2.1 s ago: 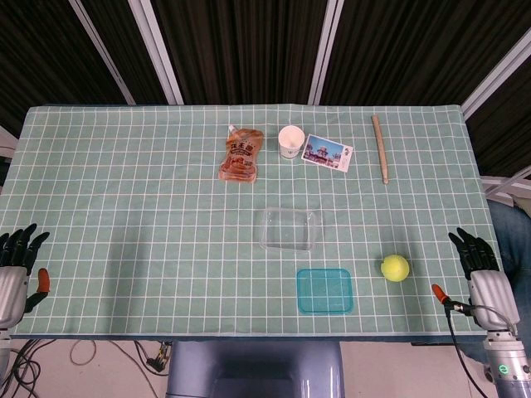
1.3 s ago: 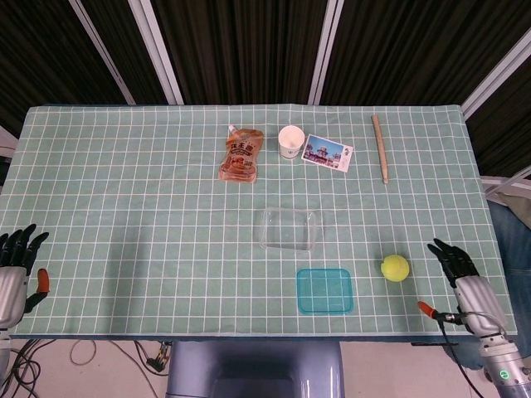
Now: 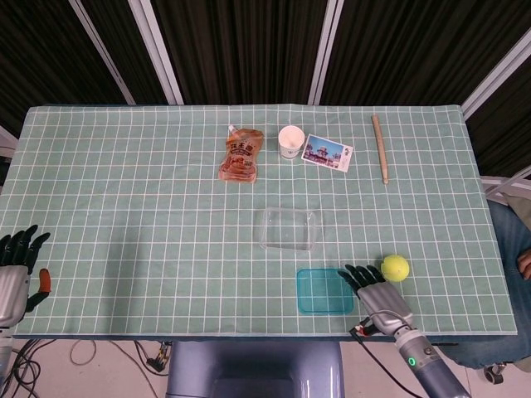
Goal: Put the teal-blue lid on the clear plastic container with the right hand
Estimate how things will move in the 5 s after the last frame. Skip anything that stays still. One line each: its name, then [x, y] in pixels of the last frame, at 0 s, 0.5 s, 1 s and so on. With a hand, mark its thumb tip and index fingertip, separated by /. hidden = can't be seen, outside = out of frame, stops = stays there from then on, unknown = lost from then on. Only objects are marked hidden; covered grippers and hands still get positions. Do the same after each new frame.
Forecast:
right hand: [357, 328]/[339, 272] [326, 318]/[313, 266] stops

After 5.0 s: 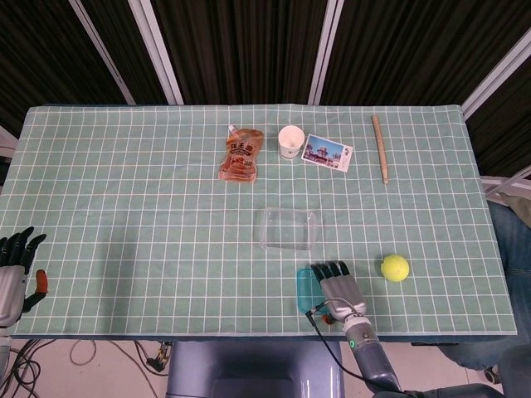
teal-blue lid: [325, 291] [324, 290] [324, 290] [322, 289] [322, 288] [324, 286] [358, 265] [351, 245] [314, 231] [294, 225] [285, 224]
right hand: [324, 317]/[311, 265] [322, 316]/[310, 265] [322, 316]/[310, 264] [320, 315]/[308, 263] [321, 314]/[309, 262] [324, 313]/[311, 260] [357, 294]/[347, 235] [349, 274]/[340, 216] [313, 258]/[305, 202] [290, 251]/[285, 196] [279, 249]/[275, 196]

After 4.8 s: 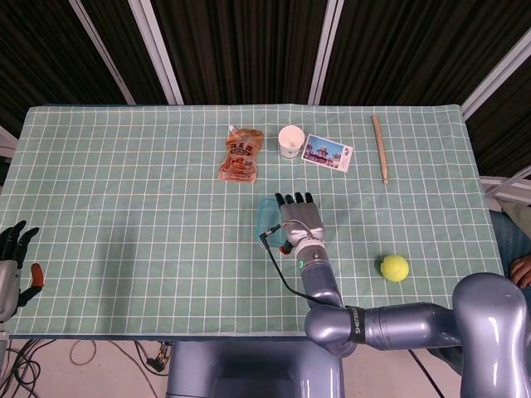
right hand: [280, 248]/[277, 194] [278, 251]/[272, 198] [279, 253]/[269, 201] [280, 252]/[274, 200] [280, 251]/[274, 199] [282, 251]/[277, 199] stops

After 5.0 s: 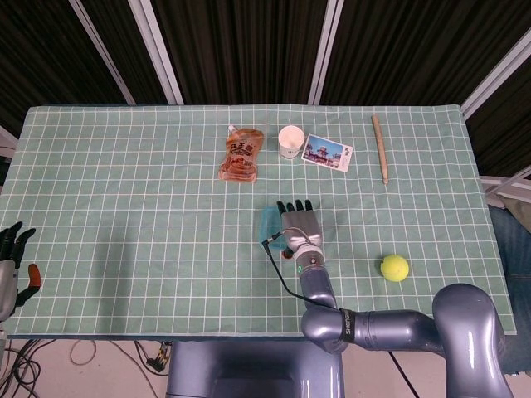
right hand: [283, 253]/[279, 201] [285, 254]/[280, 203] [290, 254]/[283, 201] [298, 245]/[293, 231] [311, 231]/[307, 231] [314, 221]/[310, 204] [309, 211]/[307, 205] [306, 214]/[305, 209] stops

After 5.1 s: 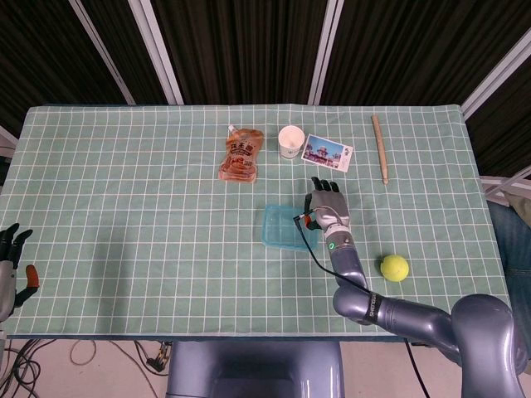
teal-blue lid: [290, 228] [292, 228] [291, 228] [286, 232] [283, 235] stops
clear plastic container: [290, 229] [291, 229] [291, 229] [286, 232] [283, 235] stops
right hand: [306, 217]/[306, 213] [308, 219]/[308, 215] [305, 221]/[305, 216] [303, 222]/[303, 218] [312, 226]/[312, 221] [308, 244]/[307, 240] [298, 252]/[298, 248] [298, 255]/[297, 251] [297, 255]/[295, 251] stops

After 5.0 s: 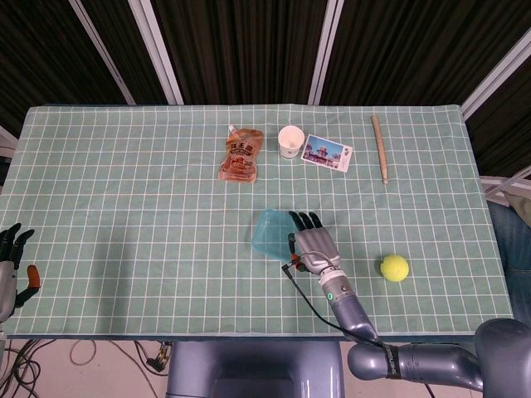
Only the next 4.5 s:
teal-blue lid: [282, 235] [283, 235] [283, 235] [284, 232] [285, 230] [286, 230] [287, 228] stops
clear plastic container: [282, 235] [283, 235] [283, 235] [284, 232] [285, 230] [286, 230] stops
right hand: [293, 255]/[292, 251] [291, 255]/[290, 251] [290, 255]/[289, 251] [289, 252]/[288, 248] [288, 250]/[288, 247] [288, 249]/[288, 246] [290, 245]/[288, 236] [303, 237]/[301, 203] [344, 246]/[348, 187] [405, 281]/[415, 223]

